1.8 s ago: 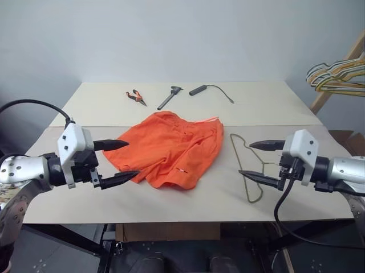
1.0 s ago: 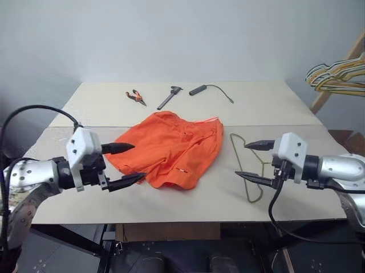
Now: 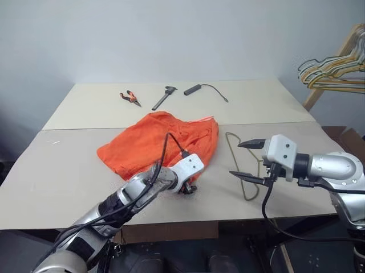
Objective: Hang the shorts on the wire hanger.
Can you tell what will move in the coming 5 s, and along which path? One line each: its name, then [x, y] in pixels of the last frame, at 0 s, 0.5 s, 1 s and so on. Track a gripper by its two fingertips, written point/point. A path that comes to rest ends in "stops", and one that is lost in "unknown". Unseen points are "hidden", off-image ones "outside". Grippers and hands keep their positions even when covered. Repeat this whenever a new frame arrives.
orange shorts: [161, 148] [154, 150] [147, 152] [143, 155] [153, 160] [167, 150] [163, 97] [163, 96] [159, 159] [154, 174] [157, 179]
olive green wire hanger: [247, 164] [244, 163] [242, 162] [242, 162] [241, 162] [239, 160] [234, 158] [222, 155] [209, 153] [211, 156] [218, 160]
left gripper: [194, 171]/[197, 183] [167, 181]/[168, 187] [142, 186]/[143, 189] [128, 186]/[130, 190] [122, 190]/[124, 193] [120, 151]/[121, 155] [117, 61]/[117, 65] [115, 95]/[115, 98] [121, 217]/[121, 220] [112, 248]/[112, 251] [108, 239]/[108, 260]
right gripper: [237, 146]/[229, 172] [230, 145]/[222, 171] [214, 143]/[210, 165] [198, 145]/[199, 155] [211, 165]/[212, 168] [225, 147]/[226, 151] [219, 76]/[219, 80] [219, 99]/[218, 101] [207, 163]/[208, 165] [204, 176]/[205, 179] [215, 184]/[213, 199]

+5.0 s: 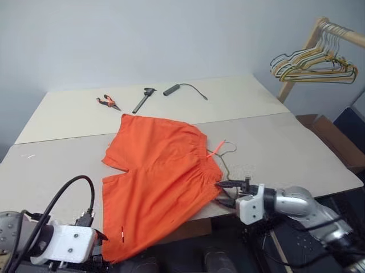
orange shorts: [157, 179] [156, 179] [157, 179] [159, 180] [153, 182] [147, 185] [143, 186] [141, 186] [142, 186] [148, 184] [151, 182]
olive green wire hanger: [218, 160] [219, 160] [225, 159] [233, 157] [219, 138] [204, 120] [196, 119] [193, 117] [189, 134] [191, 138] [195, 141]
left gripper: [108, 239]/[108, 260] [132, 159]/[135, 193] [135, 158]/[139, 191] [138, 158]/[142, 190] [140, 135]/[146, 164] [143, 113]/[151, 137] [161, 137]/[164, 153] [167, 148]/[168, 152] [155, 150]/[156, 153] [156, 151]/[157, 154] [156, 149]/[156, 157]
right gripper: [215, 184]/[213, 199] [245, 165]/[235, 186] [241, 169]/[237, 181] [244, 173]/[244, 176] [244, 144]/[243, 147] [244, 114]/[243, 118] [236, 110]/[235, 114] [234, 107]/[233, 111] [240, 115]/[233, 141] [227, 137]/[222, 160] [222, 154]/[220, 165]

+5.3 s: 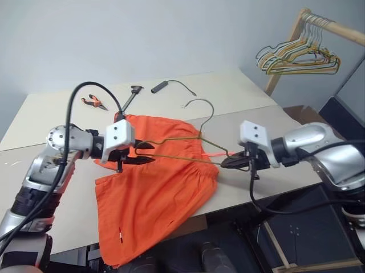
olive green wire hanger: [197, 144] [225, 150] [245, 156] [243, 158] [240, 163] [243, 157] [249, 161] [259, 163] [249, 169] [231, 158] [212, 140]
left gripper: [155, 148]/[156, 160] [147, 141]/[151, 164] [145, 140]/[150, 168] [143, 142]/[148, 171] [142, 143]/[148, 171] [141, 143]/[147, 172] [141, 145]/[147, 174] [140, 145]/[145, 174] [140, 146]/[145, 175] [140, 146]/[146, 175] [135, 125]/[141, 156]
right gripper: [221, 163]/[220, 166] [242, 174]/[241, 177] [254, 183]/[254, 185] [253, 185]/[253, 187] [253, 191]/[252, 193] [256, 184]/[255, 187] [264, 191]/[263, 194] [274, 193]/[274, 195] [265, 200]/[265, 202] [244, 184]/[243, 187] [229, 165]/[228, 167]

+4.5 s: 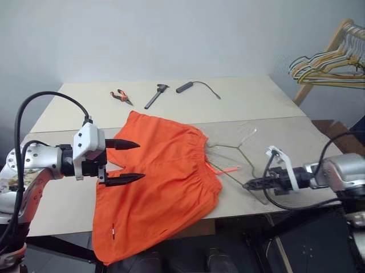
orange shorts: [153, 181] [154, 176] [154, 172] [146, 175] [138, 181] [133, 185] [134, 185] [134, 185] [136, 185] [146, 188] [160, 192]
olive green wire hanger: [231, 158] [212, 140] [192, 121] [165, 115] [157, 118] [154, 120] [153, 118] [150, 117] [148, 117] [145, 127] [141, 141]
left gripper: [140, 146]/[146, 175] [135, 125]/[141, 156] [130, 104]/[135, 137] [129, 85]/[129, 120] [139, 114]/[135, 135] [137, 130]/[137, 133] [137, 130]/[137, 132] [135, 131]/[135, 133] [134, 131]/[134, 133] [131, 141]/[131, 143] [128, 153]/[128, 155]
right gripper: [244, 184]/[243, 187] [229, 165]/[228, 167] [214, 145]/[213, 148] [195, 138]/[194, 141] [191, 138]/[190, 141] [193, 137]/[191, 142] [221, 139]/[212, 151] [229, 149]/[213, 162] [191, 157]/[181, 165] [199, 156]/[199, 159] [216, 155]/[215, 158]

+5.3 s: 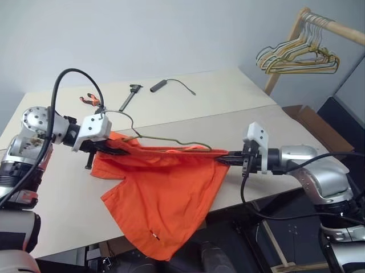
orange shorts: [161, 192] [162, 192] [160, 191] [161, 191] [172, 186] [172, 185] [176, 190] [182, 195] [181, 196] [180, 197] [178, 197]
olive green wire hanger: [141, 140] [141, 152] [148, 159] [153, 154] [163, 148] [166, 145] [174, 152] [184, 159] [183, 159] [179, 160] [172, 164]
left gripper: [129, 152]/[129, 154] [127, 160]/[127, 163] [134, 163]/[133, 165] [139, 156]/[138, 159] [148, 150]/[147, 152] [150, 149]/[149, 151] [155, 130]/[154, 143] [159, 115]/[158, 142] [166, 139]/[160, 163] [170, 148]/[161, 171] [160, 158]/[159, 160]
right gripper: [216, 157]/[214, 159] [218, 160]/[217, 162] [206, 148]/[204, 156] [222, 136]/[214, 158] [206, 143]/[200, 160] [203, 148]/[201, 156] [213, 163]/[213, 166] [221, 173]/[220, 175] [218, 177]/[218, 179] [215, 175]/[214, 177] [213, 173]/[212, 175]

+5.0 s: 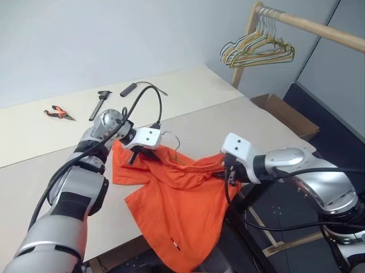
orange shorts: [178, 197] [177, 197] [179, 196] [180, 192] [176, 188] [176, 189] [176, 188] [175, 186] [176, 183] stops
olive green wire hanger: [172, 164] [167, 162] [166, 156] [165, 147] [164, 146] [163, 147] [163, 146] [164, 142] [171, 141] [171, 145] [174, 145]
left gripper: [160, 158]/[159, 160] [155, 159]/[154, 162] [153, 154]/[153, 156] [153, 146]/[152, 148] [151, 144]/[150, 146] [149, 146]/[148, 148] [149, 145]/[149, 147] [149, 135]/[151, 146] [142, 125]/[141, 148] [134, 132]/[133, 151] [132, 139]/[131, 144]
right gripper: [213, 173]/[212, 175] [210, 170]/[209, 172] [234, 147]/[223, 168] [197, 126]/[185, 140] [175, 136]/[174, 139] [192, 112]/[183, 125] [172, 140]/[171, 147] [172, 140]/[172, 143] [176, 139]/[176, 142] [175, 143]/[175, 146] [178, 143]/[178, 146]

